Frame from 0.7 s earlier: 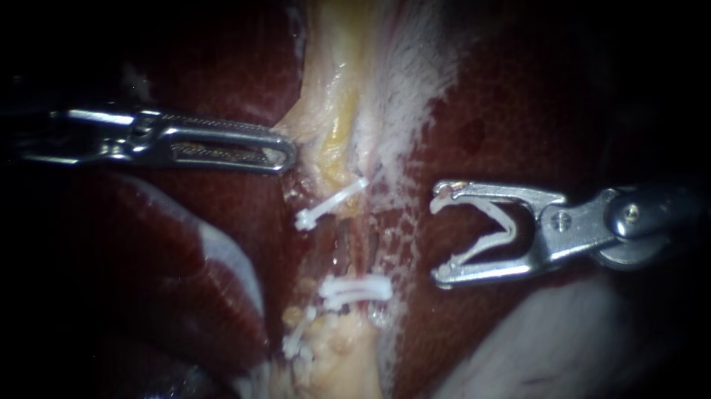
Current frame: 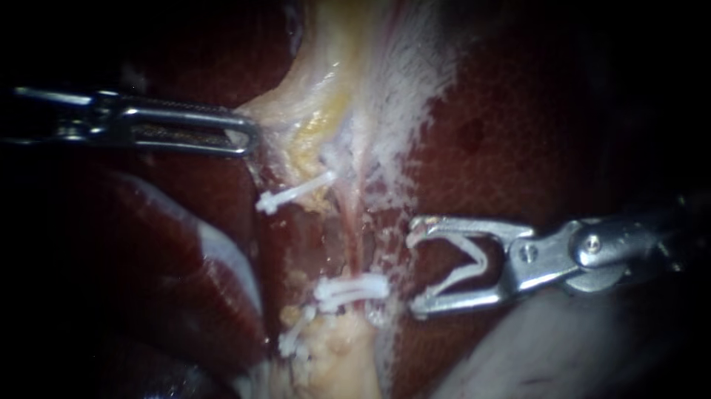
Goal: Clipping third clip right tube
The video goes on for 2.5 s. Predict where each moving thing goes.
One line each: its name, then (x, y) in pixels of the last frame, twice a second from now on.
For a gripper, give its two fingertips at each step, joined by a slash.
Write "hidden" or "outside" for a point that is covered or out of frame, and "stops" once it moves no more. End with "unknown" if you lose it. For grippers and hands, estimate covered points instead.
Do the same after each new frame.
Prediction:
white V-shaped surgical clip: (450, 266) (418, 260) (387, 255) (367, 253) (355, 255) (342, 256)
yellowish gallbladder tissue: (323, 98) (312, 98) (301, 99) stops
white closed surgical clip: (295, 193) (283, 194) (270, 195) stops
left gripper: (254, 131)/(254, 142) (238, 135)/(237, 146) (221, 139)/(220, 151) (215, 141)/(214, 153) stops
right gripper: (412, 223)/(413, 311) (383, 220)/(379, 303) (354, 217)/(344, 294) (336, 223)/(323, 286) (325, 233)/(311, 277) (314, 244)/(299, 269)

